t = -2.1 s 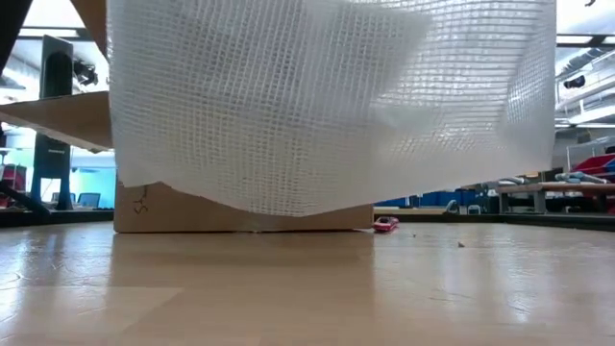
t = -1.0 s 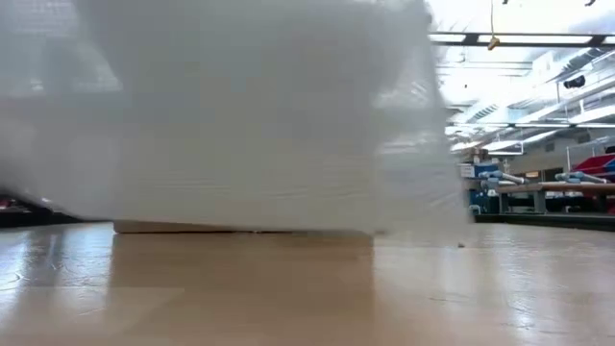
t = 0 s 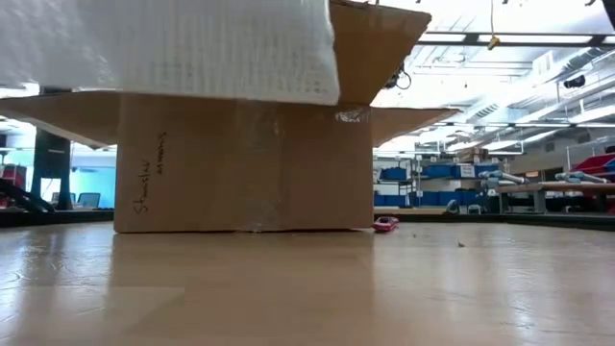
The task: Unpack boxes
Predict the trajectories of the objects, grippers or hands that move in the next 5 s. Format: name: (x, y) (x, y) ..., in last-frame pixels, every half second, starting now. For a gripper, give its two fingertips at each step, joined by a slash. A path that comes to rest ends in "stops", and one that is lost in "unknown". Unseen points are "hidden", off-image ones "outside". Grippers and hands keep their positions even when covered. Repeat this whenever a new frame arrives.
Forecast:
white mesh zipper pouch: (154, 29) (164, 28) (170, 23) (183, 27) (207, 65) (247, 104) (356, 145) (442, 175) (442, 165) stops
left gripper: outside outside outside outside outside (27, 13)/(38, 19) outside outside outside (258, 120)/(293, 120) (257, 171)/(293, 171)
right gripper: outside outside (311, 125)/(335, 130) (307, 144)/(332, 149) outside outside outside outside outside (395, 72)/(414, 76) (399, 104)/(417, 106)

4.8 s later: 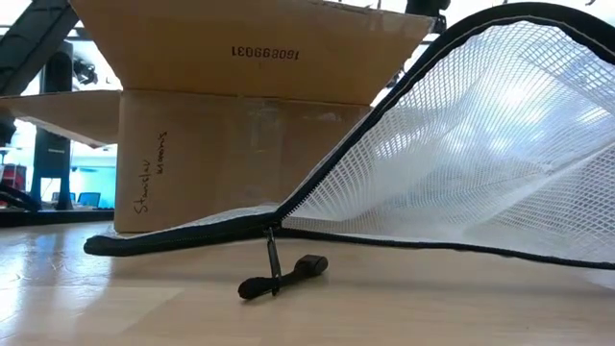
white mesh zipper pouch: (442, 165) (442, 165) (442, 165) (442, 165) (442, 165) (442, 165) (442, 165) (436, 173) (430, 181) (427, 186) (424, 190)
open cardboard box: (244, 120) (245, 120) (258, 123) (256, 123) (254, 122) (253, 122) (253, 122) (253, 122) (256, 122) (259, 123) (262, 123)
toothpaste tube: hidden hidden hidden hidden hidden hidden (567, 101) (529, 151) (502, 195) (497, 212) (492, 229)
left gripper: (255, 163)/(293, 163) (259, 183)/(293, 183) (279, 187)/(298, 187) outside outside outside outside outside outside outside outside
right gripper: (399, 101)/(418, 104) (399, 108)/(416, 111) (399, 111)/(416, 113) outside outside outside outside (504, 216)/(490, 144) (506, 208)/(512, 143) (510, 194)/(547, 142) (513, 180)/(583, 140)

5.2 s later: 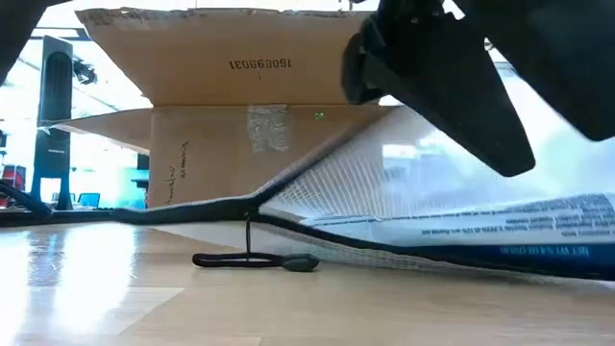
white mesh zipper pouch: (423, 192) (411, 216) (404, 231) (398, 232) (371, 231) (360, 231) (356, 225) (350, 215) stops
toothpaste tube: (490, 235) (484, 235) (480, 236) (471, 238) (423, 235) (404, 234) (390, 231) (367, 227) (359, 226) (351, 226) (346, 226)
right gripper: (514, 175)/(598, 139) outside outside (527, 91)/(545, 87) (558, 160)/(578, 163) (507, 206)/(517, 207) (439, 256)/(442, 246) (370, 240)/(389, 240) outside outside outside

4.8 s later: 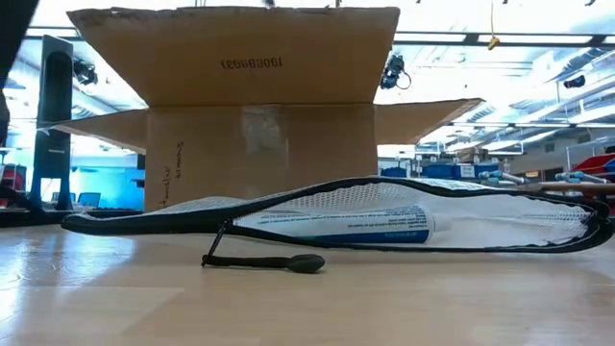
left gripper: outside (264, 159)/(303, 159) (264, 176)/(303, 176) (270, 193)/(300, 193) (276, 191)/(297, 191) (289, 141)/(309, 141) outside outside outside outside outside
right gripper: outside (445, 93)/(455, 99) (452, 111)/(466, 116) (457, 122)/(473, 127) (459, 123)/(475, 127) (459, 90)/(469, 100) (458, 33)/(483, 55) outside outside outside outside

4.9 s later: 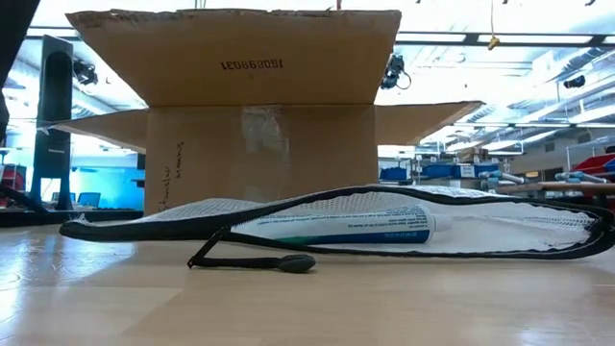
white mesh zipper pouch: (346, 223) (346, 224) (346, 224) (346, 224) (346, 220) (346, 215) (346, 216) (346, 221) (346, 225) (339, 222) (328, 224)
toothpaste tube: (346, 226) (346, 226) (346, 226) (346, 226) (346, 226) (346, 226) (345, 226) (343, 226) (341, 227) (322, 224) (296, 221)
pink plastic container: hidden hidden hidden (533, 144) (516, 176) (494, 215) (475, 235) (458, 241) (442, 248) (392, 240) (341, 233)
right gripper: outside outside outside (524, 62)/(577, 144) (506, 88)/(580, 188) (484, 120)/(584, 242) (487, 155)/(578, 260) (508, 193)/(565, 252) (529, 231)/(552, 244) (465, 233)/(479, 241) (444, 177)/(480, 207)

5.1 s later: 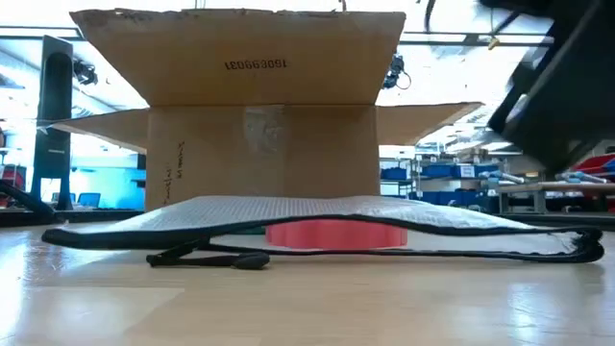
open cardboard box: (259, 122) (259, 122) (259, 122) (255, 120) (239, 120) (244, 121) (244, 121) (238, 121) (238, 121) (246, 121) (246, 117)
left gripper: outside outside (269, 101)/(303, 101) (249, 164)/(283, 164) (226, 188)/(259, 188) (226, 192)/(259, 192) (229, 189)/(259, 189) (223, 189)/(252, 189) (223, 192)/(250, 192) (235, 192)/(257, 192) (235, 173)/(255, 173)
right gripper: (492, 127)/(553, 173) (496, 27)/(529, 51) (468, 109)/(478, 119) (453, 157)/(470, 171) (445, 178)/(454, 193) stops

